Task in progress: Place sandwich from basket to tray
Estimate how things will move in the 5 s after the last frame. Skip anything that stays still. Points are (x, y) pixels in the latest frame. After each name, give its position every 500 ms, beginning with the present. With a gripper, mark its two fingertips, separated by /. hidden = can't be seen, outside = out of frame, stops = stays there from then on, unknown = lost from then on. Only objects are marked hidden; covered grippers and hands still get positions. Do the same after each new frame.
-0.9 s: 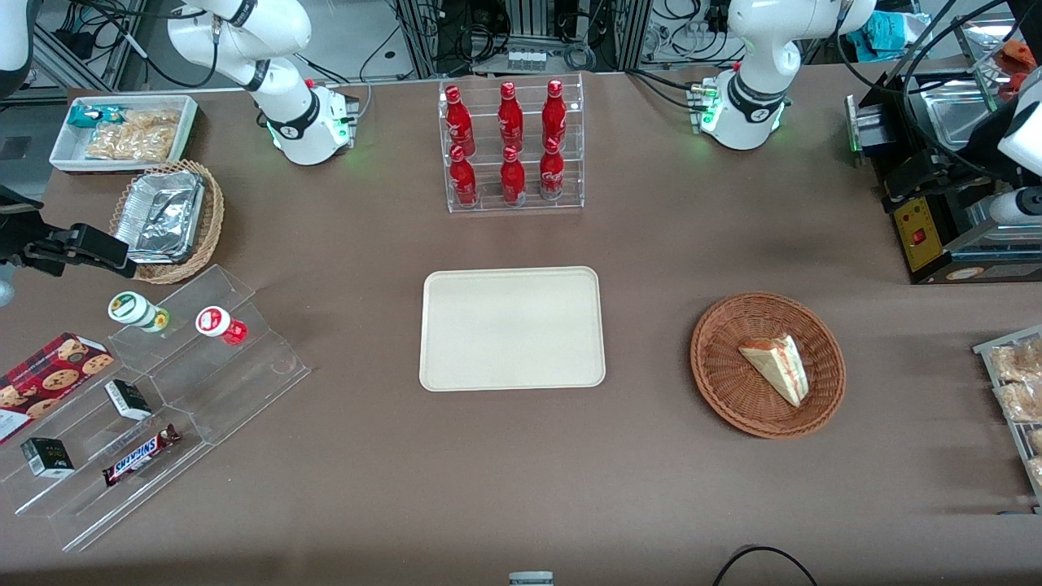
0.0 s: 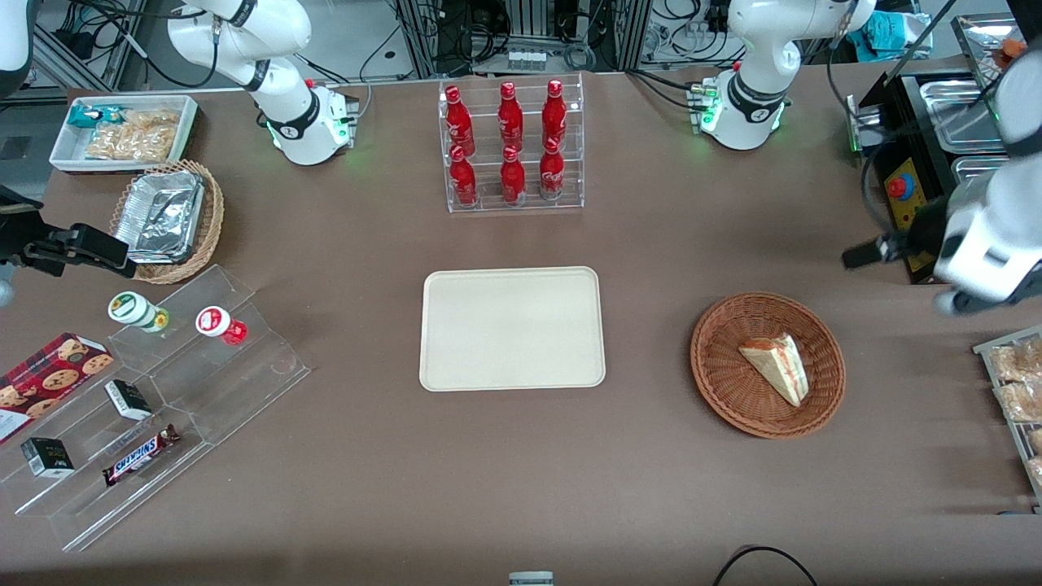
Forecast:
triangular sandwich: (778, 366) (778, 366) (778, 366) (778, 366) (777, 370) (680, 351) (562, 346) (518, 327) stops
gripper: (847, 261)/(904, 244) (799, 348)/(840, 318) (771, 374)/(804, 342) (765, 367)/(792, 340) (772, 364)/(784, 354) (681, 341)/(689, 337) (551, 322)/(561, 321) (516, 309)/(527, 309) (505, 309)/(531, 308) (536, 313)/(586, 306) (670, 326)/(723, 318)

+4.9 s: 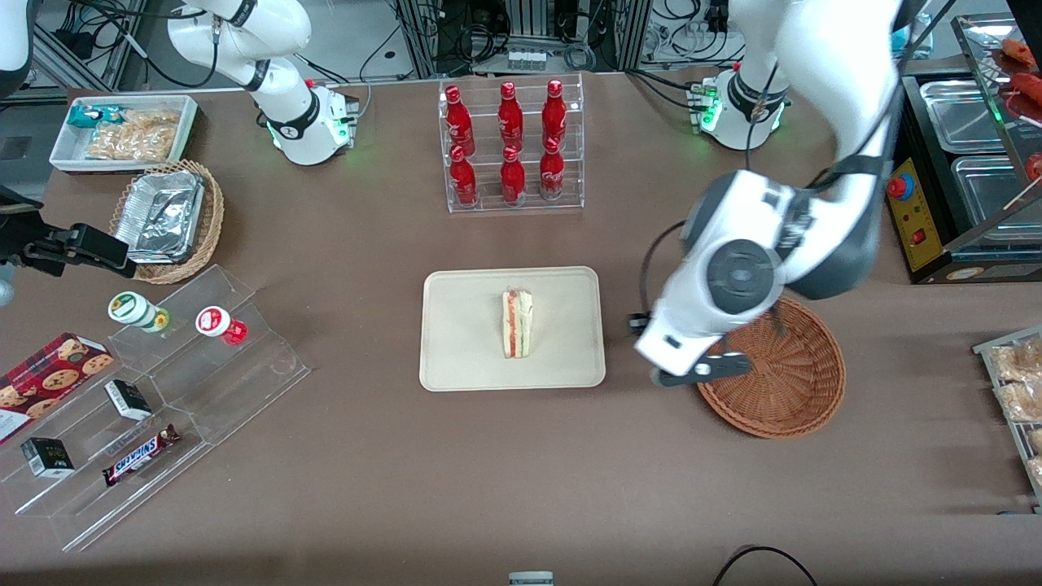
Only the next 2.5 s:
gripper: (639, 330)/(692, 321) (777, 275)/(837, 269) (830, 250)/(893, 242) (848, 247)/(915, 239) (855, 211)/(925, 200) (851, 205)/(921, 194)

